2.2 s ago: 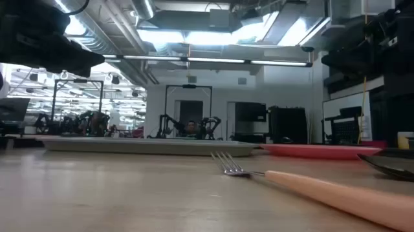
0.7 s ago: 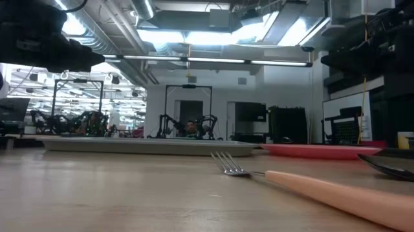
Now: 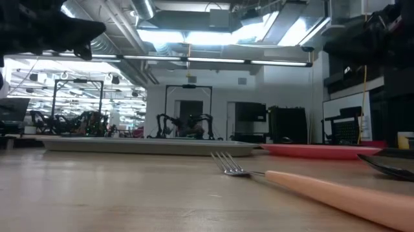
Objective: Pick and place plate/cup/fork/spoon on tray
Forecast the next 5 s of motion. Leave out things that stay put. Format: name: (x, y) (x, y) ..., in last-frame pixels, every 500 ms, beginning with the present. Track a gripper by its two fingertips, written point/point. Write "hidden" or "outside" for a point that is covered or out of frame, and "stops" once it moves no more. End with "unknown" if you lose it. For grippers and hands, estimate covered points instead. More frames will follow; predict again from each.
robot's left gripper: (105, 29)/(105, 29) (115, 66)/(115, 66) (116, 69)/(116, 69) (114, 40)/(114, 40) stops
robot's right gripper: (329, 40)/(327, 42) (344, 37)/(341, 39) (328, 38)/(326, 40) outside (315, 39)/(314, 40) (311, 86)/(309, 86) (323, 104)/(321, 103) (327, 107)/(326, 107) (324, 106)/(323, 106) (330, 107)/(326, 108) (311, 90)/(311, 97)

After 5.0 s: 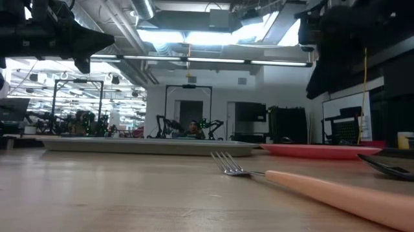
red plate: (322, 151) (322, 151) (322, 151) (307, 135) (272, 93) (223, 82) (166, 113) (164, 133) (163, 139) (163, 143) (163, 143)
robot's right gripper: (311, 90)/(311, 97) (330, 123)/(324, 121) (331, 146)/(325, 138) (324, 161)/(322, 151) (303, 95)/(303, 94) (198, 54)/(198, 54) (170, 105)/(170, 105) (169, 122)/(170, 120) (164, 124)/(165, 122) (160, 120)/(161, 118) (237, 91)/(236, 88)

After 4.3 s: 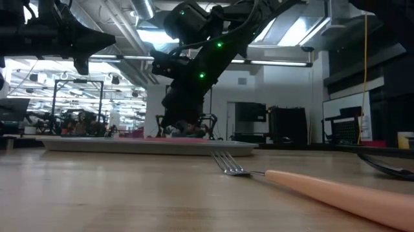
robot's right gripper: (161, 121)/(162, 119) (196, 107)/(196, 104) (307, 68)/(307, 67) outside outside outside outside outside outside outside outside

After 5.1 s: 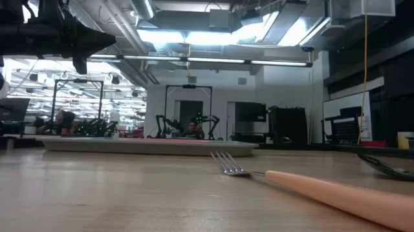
light green cup: hidden hidden hidden hidden hidden hidden hidden hidden hidden (240, 59) (215, 96)
robot's right gripper: outside outside outside outside outside outside outside outside outside (224, 44)/(224, 44) (218, 78)/(218, 78)

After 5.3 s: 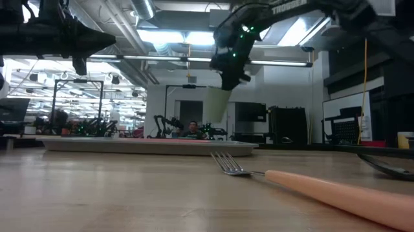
light green cup: (215, 105) (218, 111) (220, 118) (222, 124) (223, 128) stops
robot's right gripper: (224, 92)/(225, 92) (228, 105)/(228, 105) (227, 110)/(227, 110) (227, 112)/(228, 112) (230, 117)/(230, 118) (227, 116)/(228, 116) (226, 116)/(228, 116) (226, 115)/(228, 116) (222, 103)/(224, 104) (236, 96)/(238, 98) (227, 60)/(225, 66)

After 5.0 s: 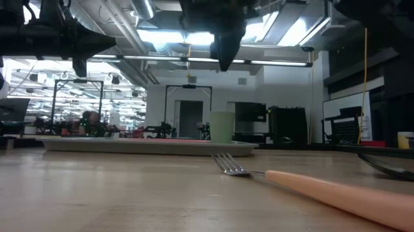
robot's right gripper: (227, 60)/(225, 66) (278, 36)/(272, 45) outside outside outside (377, 118)/(379, 125) (356, 104)/(359, 113) outside outside outside outside

